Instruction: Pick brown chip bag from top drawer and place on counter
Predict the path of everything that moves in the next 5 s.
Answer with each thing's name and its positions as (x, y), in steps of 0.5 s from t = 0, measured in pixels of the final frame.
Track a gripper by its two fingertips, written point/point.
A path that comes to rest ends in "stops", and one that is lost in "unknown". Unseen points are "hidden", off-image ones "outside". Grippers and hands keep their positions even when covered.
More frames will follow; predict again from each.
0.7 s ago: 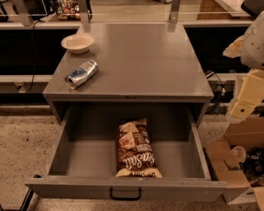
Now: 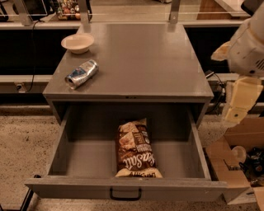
brown chip bag: (136, 150) (136, 150) (136, 150) (136, 150) (136, 150) (136, 150) (136, 150) (136, 150) (136, 150) (135, 151) (129, 150)
robot gripper: (211, 58)/(226, 126) (189, 70)/(214, 134) (167, 81)/(202, 143) (144, 96)/(188, 146) (111, 127)/(168, 151) (111, 128)/(170, 150) (109, 134)/(169, 145) (116, 145)/(171, 144) (125, 154)/(164, 149) (132, 158)/(152, 155) (125, 156)/(138, 156)

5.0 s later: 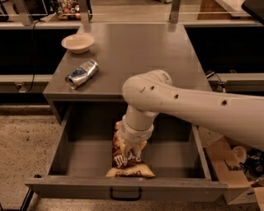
brown chip bag: (129, 150) (116, 142) (113, 125) (115, 103) (119, 87) (125, 73) (130, 59) (132, 51) (134, 46) (134, 45) (135, 48)
robot gripper: (125, 156)/(138, 156) (115, 144)/(125, 144) (112, 121)/(121, 120) (110, 92)/(122, 90) (115, 73)/(126, 72) (122, 60)/(132, 60) (129, 46)/(137, 49) (131, 41)/(139, 43) (132, 35)/(138, 39) (132, 33)/(137, 38) (132, 34)/(137, 40)

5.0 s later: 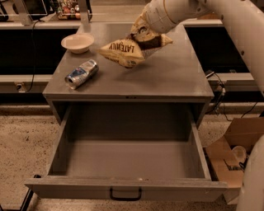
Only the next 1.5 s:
brown chip bag: (135, 48) (134, 52) (133, 56) (133, 59)
robot gripper: (132, 34)/(137, 40) (127, 22)/(143, 45) (123, 9)/(149, 49) (120, 1)/(152, 52)

